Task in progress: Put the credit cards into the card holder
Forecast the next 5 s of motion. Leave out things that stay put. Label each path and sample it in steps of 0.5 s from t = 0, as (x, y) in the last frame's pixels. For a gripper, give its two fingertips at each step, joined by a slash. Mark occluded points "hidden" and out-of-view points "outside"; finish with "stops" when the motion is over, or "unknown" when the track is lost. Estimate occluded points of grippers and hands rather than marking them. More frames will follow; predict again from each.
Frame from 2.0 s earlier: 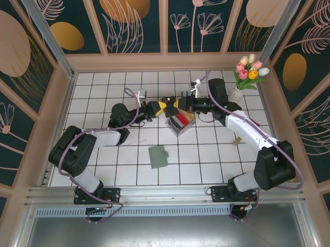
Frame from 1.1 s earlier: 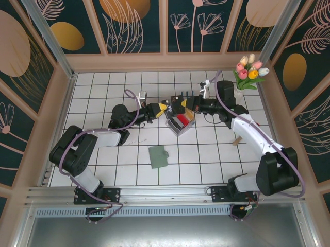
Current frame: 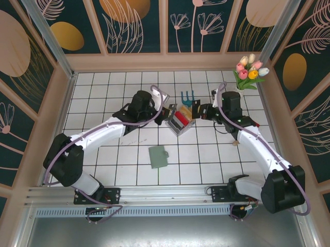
black VIP credit card: (171, 112) hidden hidden hidden hidden (146, 114) (147, 113) (149, 113) (150, 115) (153, 116) (158, 115)
black credit card: (196, 109) (205, 109) (207, 110) (206, 112) (195, 115) (178, 120) (174, 121) hidden hidden hidden hidden
robot's left gripper: (170, 109)/(170, 109) (172, 113)/(172, 113) (176, 117)/(176, 117) (175, 119)/(175, 119) (170, 116)/(170, 116) (147, 112)/(147, 112) (145, 112)/(145, 112) (148, 112)/(148, 112) (149, 112)/(150, 113) (151, 114)/(151, 114) (158, 113)/(158, 113)
robot's right gripper: (209, 108)/(209, 108) (219, 110)/(219, 110) (220, 110)/(220, 110) (220, 111)/(221, 112) (211, 114)/(211, 114) (186, 116)/(186, 116) (185, 115)/(185, 115) (186, 114)/(186, 114) (185, 119)/(187, 117) (190, 104)/(199, 102) (172, 108)/(178, 107)

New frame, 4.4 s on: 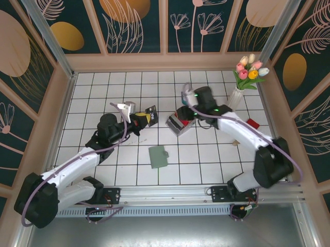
black VIP credit card: (152, 116) (157, 115) (162, 114) (167, 113) (164, 140) (169, 150) (170, 150) (169, 148) (168, 146) (166, 144) (163, 144)
robot's left gripper: (149, 114)/(149, 114) (158, 114)/(158, 114) (158, 112)/(158, 112) (150, 113)/(154, 112) (145, 137)/(151, 135) (146, 146)/(152, 143) (149, 151)/(156, 148) (153, 150)/(159, 147) (155, 148)/(161, 145) (155, 144)/(163, 142) (155, 150)/(164, 149)
robot's right gripper: (188, 110)/(196, 108) (175, 106)/(181, 104) (168, 112)/(169, 111) (177, 112)/(177, 112) (170, 138)/(170, 138) (180, 146)/(181, 146) (179, 147)/(179, 147) (177, 147)/(177, 147) (175, 141)/(176, 141) (174, 141)/(174, 141) (171, 140)/(172, 140)

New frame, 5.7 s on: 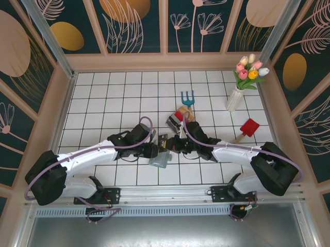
black VIP credit card: (163, 143) (170, 140) (173, 141) (176, 141) (177, 142) (179, 142) (176, 142) (173, 142) (169, 142) (169, 143) (170, 145)
green card holder wallet: (160, 156) (161, 153) (164, 148) (165, 146) (165, 148) (165, 149) (166, 149) stops
robot's left gripper: (153, 150)/(157, 151) (154, 145)/(154, 145) (157, 141)/(158, 141) (154, 143)/(155, 143) (151, 148)/(151, 148) (151, 149)/(151, 149) (151, 149)/(151, 149) (151, 150)/(151, 150) stops
robot's right gripper: (171, 140)/(171, 140) (179, 137)/(179, 137) (182, 135)/(183, 135) (188, 138)/(188, 138) (187, 140)/(187, 140) (190, 140)/(190, 140) (191, 140)/(192, 140) (187, 141)/(187, 141) (179, 138)/(179, 138) (178, 137)/(178, 137) (179, 142)/(179, 142)

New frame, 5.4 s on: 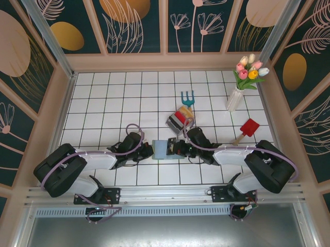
black VIP credit card: (171, 146) (169, 147) (169, 148) (169, 149) (167, 149) (164, 149) (163, 149) stops
robot's left gripper: (153, 150)/(154, 150) (154, 150)/(154, 150) (154, 150)/(154, 150) (154, 150)/(154, 150) (154, 150)/(154, 150) (154, 150)/(154, 150) (154, 150)/(154, 150) (154, 150)/(154, 150) (154, 150)/(154, 150) (152, 150)/(153, 150) (145, 144)/(150, 142)
robot's right gripper: (180, 144)/(180, 144) (176, 146)/(176, 146) (177, 145)/(177, 145) (179, 147)/(179, 147) (173, 147)/(173, 147) (174, 146)/(178, 147) (172, 146)/(173, 146) (173, 141)/(175, 141) (173, 143)/(174, 143) (177, 134)/(182, 134) (187, 114)/(195, 112)

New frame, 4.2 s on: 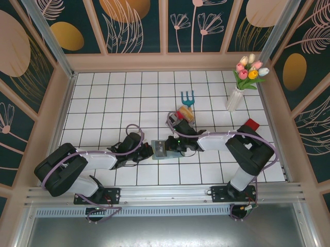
black credit card: hidden hidden hidden hidden hidden hidden hidden (167, 116) (166, 118) (163, 143) (161, 144)
robot's left gripper: (154, 150)/(154, 150) (148, 149)/(152, 148) (144, 142)/(150, 139) (143, 142)/(150, 140) (144, 143)/(150, 141) (144, 144)/(150, 141) (148, 136)/(154, 133) (162, 119)/(164, 116) (163, 118)/(163, 117) (161, 141)/(161, 141) (160, 143)/(161, 143)
robot's right gripper: (172, 143)/(174, 143) (188, 117)/(196, 117) (182, 117)/(189, 113) (183, 117)/(188, 114) (186, 114)/(188, 113) (187, 112)/(187, 112) (188, 108)/(188, 108) (179, 109)/(179, 109) (181, 111)/(183, 112) (192, 140)/(198, 142) (188, 141)/(194, 143)

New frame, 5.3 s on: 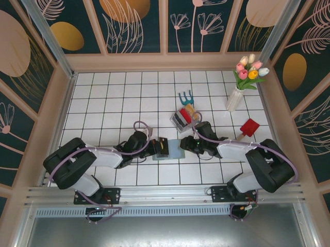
black credit card: (163, 146) (167, 147) (167, 147) (167, 147) (166, 147) (166, 147) (167, 147) (170, 147) (173, 149) stops
robot's left gripper: (163, 145)/(163, 145) (166, 145)/(166, 145) (163, 144)/(163, 144) (166, 146)/(167, 146) (167, 146)/(167, 146) (166, 145)/(167, 145) (166, 145)/(166, 145) (170, 147)/(170, 147) (172, 147)/(172, 147) (177, 148)/(179, 146) (173, 147)/(176, 145)

